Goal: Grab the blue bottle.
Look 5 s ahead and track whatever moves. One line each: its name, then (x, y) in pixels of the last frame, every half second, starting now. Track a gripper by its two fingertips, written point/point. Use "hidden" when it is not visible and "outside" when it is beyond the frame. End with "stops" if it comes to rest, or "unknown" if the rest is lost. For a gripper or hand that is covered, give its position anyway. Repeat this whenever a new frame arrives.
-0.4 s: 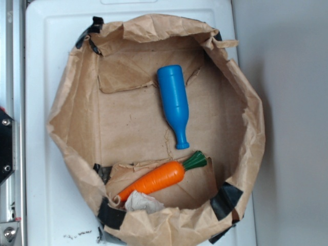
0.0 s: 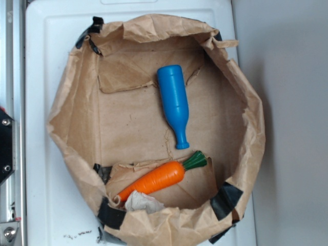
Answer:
black robot gripper: outside outside (167, 143)/(165, 86) (139, 155)/(134, 93) (106, 170)/(96, 102) (96, 177)/(82, 107) (113, 173)/(95, 106) (154, 162)/(127, 105) (196, 151)/(160, 104) (187, 146)/(151, 99) (178, 141)/(142, 95)

